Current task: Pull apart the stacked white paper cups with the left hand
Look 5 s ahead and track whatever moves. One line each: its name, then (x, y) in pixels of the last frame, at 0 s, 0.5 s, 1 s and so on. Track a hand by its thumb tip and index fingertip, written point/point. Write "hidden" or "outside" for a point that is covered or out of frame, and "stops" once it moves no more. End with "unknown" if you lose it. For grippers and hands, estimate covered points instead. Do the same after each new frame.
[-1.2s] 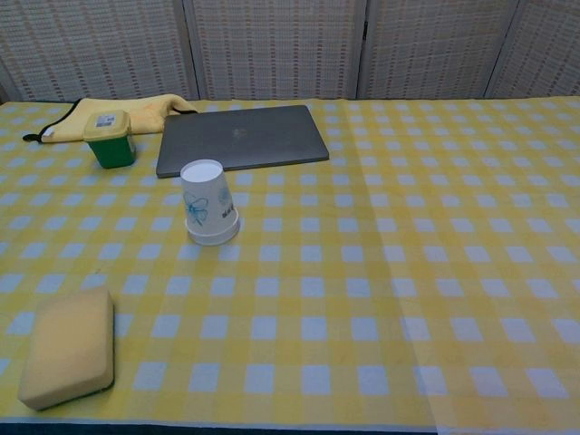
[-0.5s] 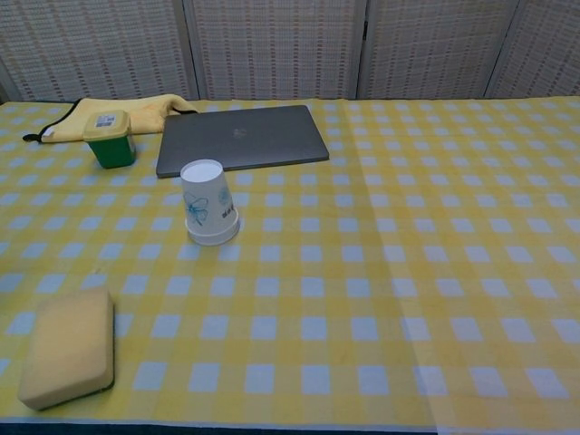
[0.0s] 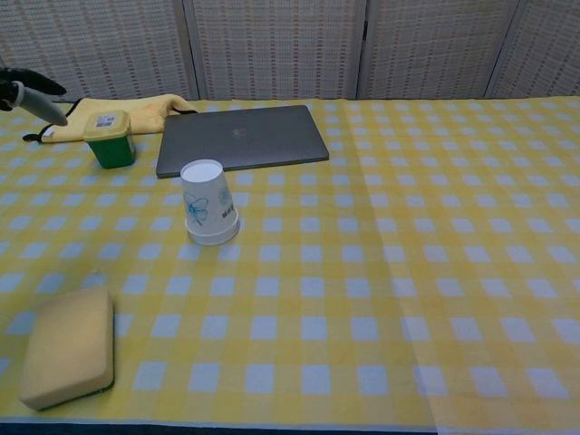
white paper cup with blue flower: (208, 198) (208, 198) (208, 198) (208, 198) (208, 198) (208, 198) (207, 200) (213, 195) (215, 156) (174, 131) (136, 151)
five-fingered robot hand: (0, 177)/(64, 123) (111, 174)/(172, 123) (170, 186)/(224, 145) (181, 189)/(230, 153) (186, 193)/(227, 165) (186, 192)/(223, 168) (188, 190)/(219, 169) (194, 186)/(226, 164) (192, 145)/(225, 121) (146, 118)/(181, 92) (108, 141)/(145, 118)

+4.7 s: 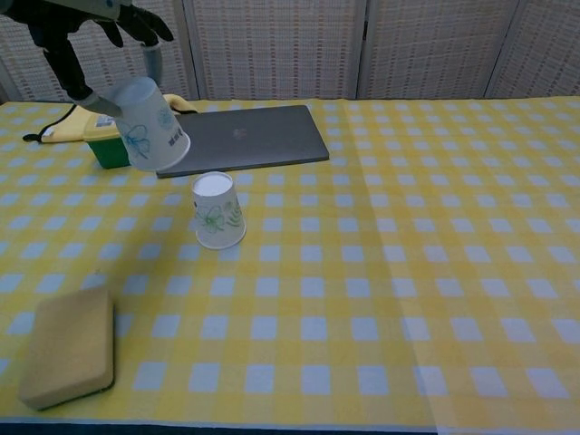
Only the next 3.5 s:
white paper cup with blue flower: (149, 125) (128, 169) (118, 198) (118, 207) stops
five-fingered robot hand: (120, 112)/(156, 86) (101, 160)/(138, 139) (92, 191)/(126, 167) (89, 203)/(128, 165) (71, 176)/(128, 109) outside outside outside

